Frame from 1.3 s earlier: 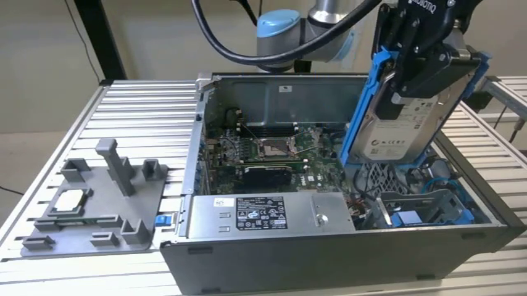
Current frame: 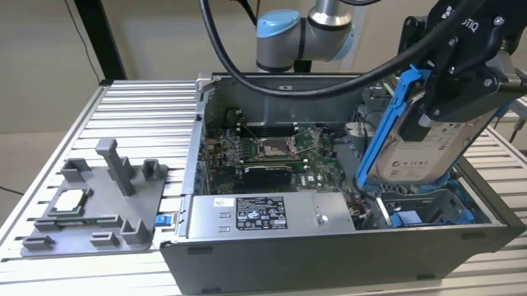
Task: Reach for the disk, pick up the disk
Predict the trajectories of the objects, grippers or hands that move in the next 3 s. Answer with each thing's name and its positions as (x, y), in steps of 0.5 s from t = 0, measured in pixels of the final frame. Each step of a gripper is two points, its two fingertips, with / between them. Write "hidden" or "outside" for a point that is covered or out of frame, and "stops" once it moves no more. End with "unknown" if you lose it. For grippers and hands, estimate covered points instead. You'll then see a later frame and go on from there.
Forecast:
hard disk in blue caddy: (429, 132) (443, 138) (452, 143) (457, 147) (461, 150) (464, 151) (465, 151)
gripper: (403, 132)/(403, 132) (417, 137)/(417, 137) (426, 140)/(426, 140) (432, 144)/(432, 144) (435, 147)/(435, 147) (442, 148)/(442, 148) (442, 148)/(442, 148)

